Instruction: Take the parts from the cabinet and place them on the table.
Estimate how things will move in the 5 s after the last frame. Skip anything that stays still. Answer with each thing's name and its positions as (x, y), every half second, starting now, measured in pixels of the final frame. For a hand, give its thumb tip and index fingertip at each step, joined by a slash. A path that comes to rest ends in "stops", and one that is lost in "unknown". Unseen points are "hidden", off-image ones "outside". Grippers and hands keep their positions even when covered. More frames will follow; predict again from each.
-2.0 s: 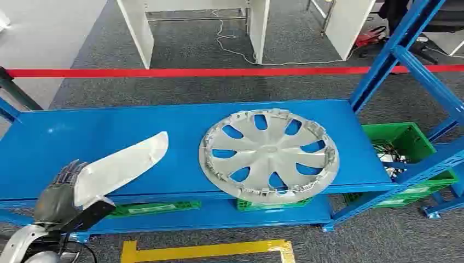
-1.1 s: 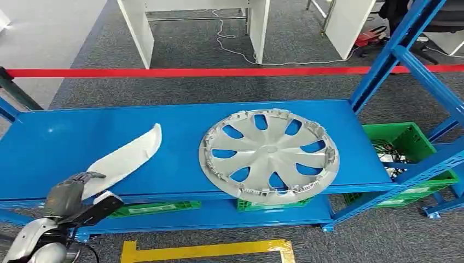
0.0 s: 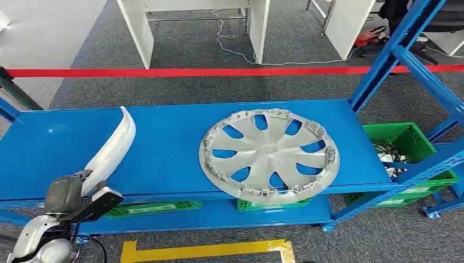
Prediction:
white curved plastic cover: (110, 153) (96, 144) (90, 138) (79, 132) (73, 131) (74, 132) (69, 134) (65, 135) (62, 136) (72, 139) (94, 140)
left robot hand: (102, 182)/(92, 171) (95, 177)/(85, 168) (90, 174)/(79, 166) (80, 171)/(75, 165) (75, 171)/(65, 163) (76, 172)/(66, 165) (69, 173)/(61, 167) (65, 174)/(56, 167) (62, 175)/(52, 169) (72, 179)/(61, 171) (93, 180)/(84, 172)

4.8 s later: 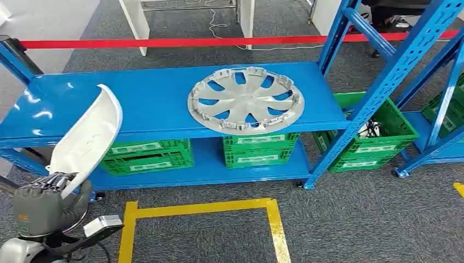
white curved plastic cover: (88, 142) (104, 137) (106, 140) (102, 143) (109, 137) (103, 134) (96, 132) (95, 131) (98, 133) (98, 136) (98, 139)
left robot hand: (87, 182)/(78, 174) (103, 177)/(94, 169) (106, 180)/(96, 173) (104, 183)/(94, 176) (109, 177)/(99, 169) (103, 174)/(91, 166) (96, 171)/(83, 164) (94, 169)/(80, 161) (97, 170)/(83, 162) (97, 172)/(83, 164) (96, 175)/(83, 167)

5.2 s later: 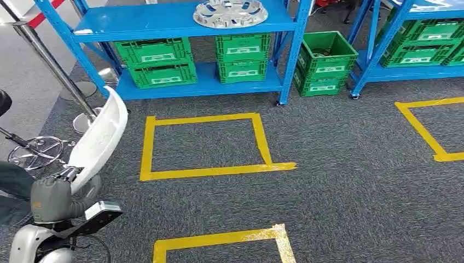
white curved plastic cover: (98, 140) (96, 141) (94, 143) (92, 143) (93, 135) (98, 129) (115, 128) (118, 131) (122, 129) (127, 127) (133, 124)
left robot hand: (96, 177)/(83, 168) (94, 178)/(80, 170) (92, 179)/(79, 171) (91, 178)/(77, 170) (93, 172)/(79, 164) (98, 167)/(84, 159) (112, 165)/(100, 157) (115, 170)/(103, 161) (118, 167)/(106, 159) (123, 165)/(112, 158) (129, 163)/(116, 154)

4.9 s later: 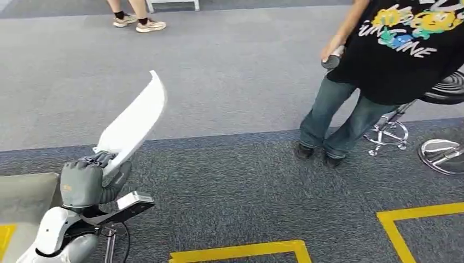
white curved plastic cover: (133, 124) (136, 123) (140, 122) (141, 123) (145, 124) (147, 125) (143, 127) (144, 124) (140, 123) (143, 121) (148, 121)
left robot hand: (128, 163)/(116, 155) (132, 162)/(118, 153) (137, 162)/(120, 151) (137, 163)/(119, 151) (140, 163)/(121, 152) (140, 163)/(122, 152) (136, 162)/(119, 151) (137, 161)/(122, 151) (133, 160)/(120, 151) (136, 159)/(124, 150) (138, 157)/(129, 147)

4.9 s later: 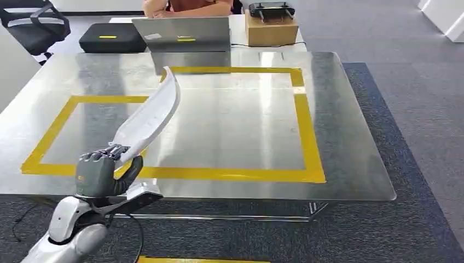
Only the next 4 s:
white curved plastic cover: (148, 121) (146, 123) (121, 129) (90, 136) (82, 140) (82, 144) stops
left robot hand: (138, 157)/(129, 147) (137, 156)/(130, 146) (116, 158)/(112, 148) (90, 163)/(86, 151) (86, 168)/(79, 151) (96, 173)/(79, 145) (107, 170)/(80, 141) (116, 164)/(86, 134) (125, 162)/(94, 129)

